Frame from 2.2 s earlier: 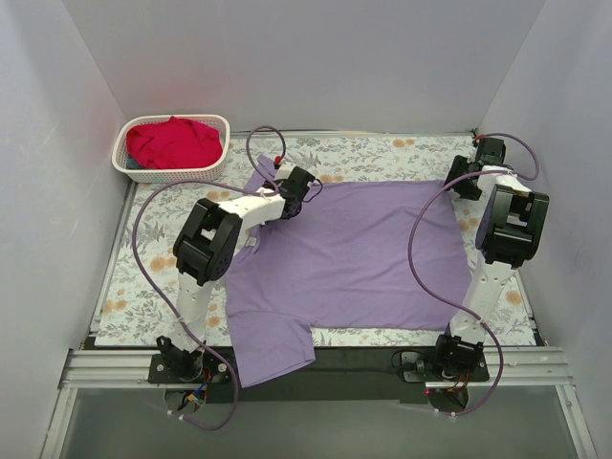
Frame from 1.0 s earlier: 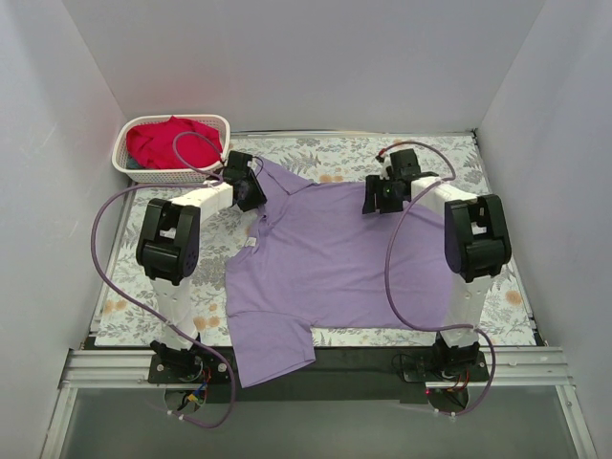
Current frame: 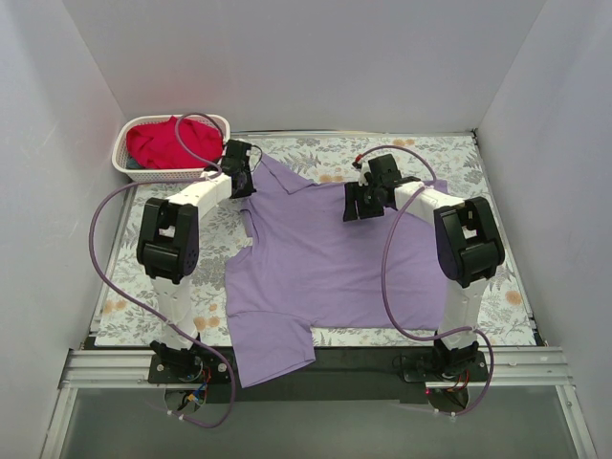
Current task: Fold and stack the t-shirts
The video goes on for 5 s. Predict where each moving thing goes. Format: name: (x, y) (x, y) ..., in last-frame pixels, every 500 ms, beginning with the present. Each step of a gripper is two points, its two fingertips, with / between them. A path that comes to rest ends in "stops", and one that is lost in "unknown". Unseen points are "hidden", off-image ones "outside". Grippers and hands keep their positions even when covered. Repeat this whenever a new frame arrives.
robot's left gripper: (248, 193)/(248, 193) (242, 195)/(249, 189) (231, 223)/(236, 215) (232, 277)/(234, 271) (221, 292)/(224, 282) (234, 214)/(243, 196) (242, 184)/(252, 170) (244, 181)/(254, 167) (245, 182)/(255, 170) (247, 183)/(254, 173) (246, 185)/(252, 179)
robot's right gripper: (345, 218)/(358, 216) (349, 217)/(363, 215) (355, 218)/(369, 216) (357, 219)/(372, 217) (377, 213)/(392, 213) (426, 178)/(441, 181) (437, 176)/(451, 179) (435, 179)/(448, 182) (435, 179)/(443, 181) stops

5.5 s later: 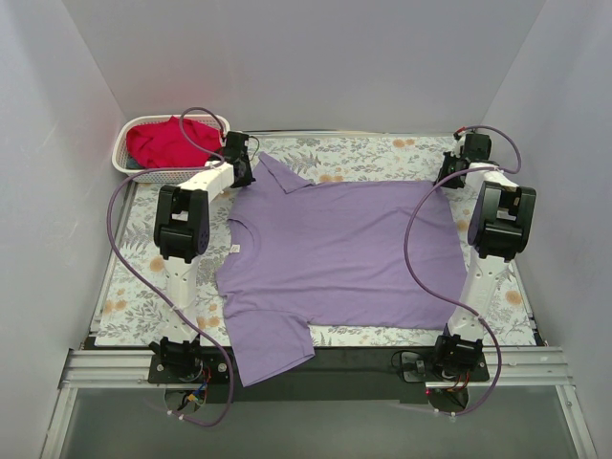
purple t-shirt: (335, 261) (335, 260) (335, 259) (335, 259) (335, 260) (336, 268) (335, 275) stops
robot's left gripper: (249, 183)/(249, 183) (247, 187)/(247, 187) (244, 183)/(244, 183) (244, 178)/(244, 178) (239, 181)/(239, 181) (236, 190)/(236, 190) (235, 207)/(235, 207) (236, 225)/(236, 225) (236, 230)/(239, 225) (221, 225)/(234, 201) (209, 248)/(221, 224)
robot's right gripper: (437, 182)/(437, 182) (447, 170)/(447, 170) (448, 175)/(448, 175) (447, 174)/(447, 174) (450, 180)/(450, 180) (458, 190)/(458, 190) (460, 209)/(460, 209) (456, 226)/(456, 226) (451, 226)/(460, 231) (400, 195)/(417, 196) (302, 220)/(312, 210)

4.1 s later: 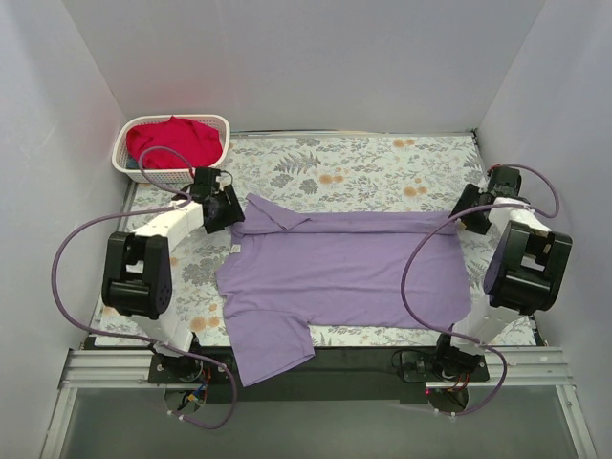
robot's left gripper: (232, 229)/(241, 215) (218, 236)/(231, 213) (208, 248)/(221, 224) (208, 249)/(221, 226) (209, 250)/(222, 226) (209, 250)/(222, 226) (209, 250)/(222, 226) (209, 250)/(222, 226) (222, 248)/(235, 224) (232, 250)/(242, 225) (235, 259)/(244, 234)
robot's right gripper: (451, 218)/(464, 226) (366, 203)/(380, 200) (292, 222)/(300, 212) (283, 224)/(288, 216) (282, 226)/(285, 221) (285, 223)/(285, 223) (286, 225)/(286, 225) (291, 246)/(291, 246) (297, 261)/(297, 261) (298, 259)/(298, 259) (315, 258)/(319, 252)

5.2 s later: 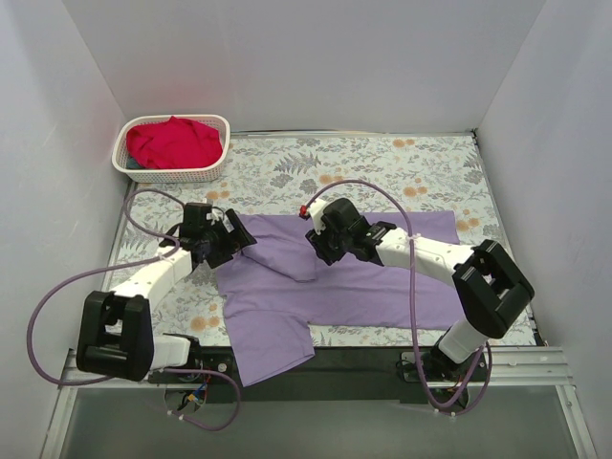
robot's left gripper: (242, 259)/(251, 234) (260, 256)/(271, 233) (264, 249)/(270, 236) (263, 253)/(268, 237) (251, 278)/(261, 254) (253, 270)/(263, 250) (267, 243)/(269, 237) (250, 275)/(258, 252) stops
robot's right gripper: (318, 254)/(325, 247) (323, 259)/(329, 252) (325, 260)/(332, 254) (327, 260)/(334, 253) (320, 268)/(327, 262) (314, 271)/(321, 266) (316, 272)/(322, 268) (314, 274)/(320, 269) (311, 277)/(317, 273) (311, 275)/(311, 275) (306, 254)/(306, 254)

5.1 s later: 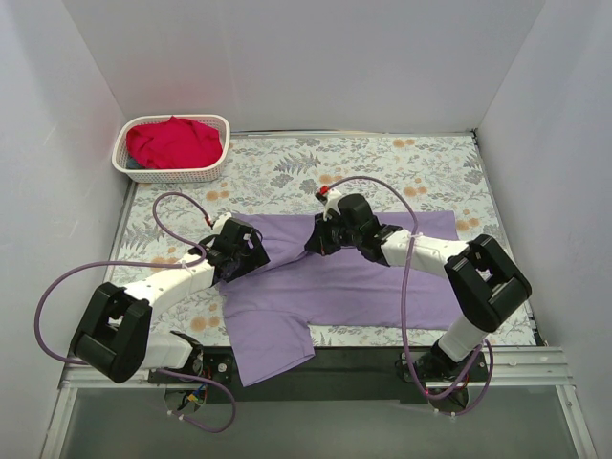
robot's left gripper: (251, 272)/(261, 252) (251, 270)/(261, 251) (265, 262)/(273, 244) (266, 274)/(272, 254) (271, 266)/(273, 255) (268, 233)/(268, 233) (257, 224)/(257, 224) (253, 226)/(256, 214) (250, 240)/(252, 232) (255, 241)/(257, 233) (256, 244)/(259, 231)
robot's right gripper: (306, 245)/(306, 245) (309, 226)/(309, 226) stops

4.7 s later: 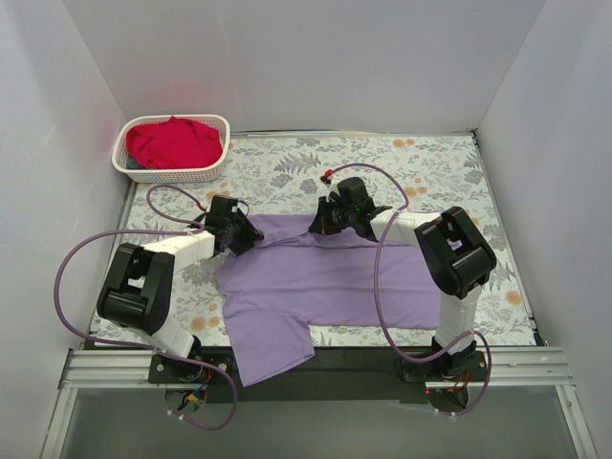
robot's left gripper: (257, 242)/(259, 232) (253, 244)/(257, 232) (257, 240)/(258, 236) (254, 240)/(254, 240) (253, 256)/(253, 256) (255, 285)/(255, 285) (253, 297)/(255, 287) (240, 243)/(244, 227) (244, 217)/(245, 214) (237, 218)/(237, 217) (240, 212)/(241, 209)
robot's right gripper: (311, 228)/(311, 228) (311, 228)/(311, 228) (312, 228)/(312, 228) (311, 227)/(311, 227) (316, 244)/(316, 244) (319, 268)/(319, 268) (318, 274)/(323, 272) (391, 215)/(402, 216) (433, 217)/(442, 221) (442, 218)/(450, 222) (446, 208)/(453, 212)

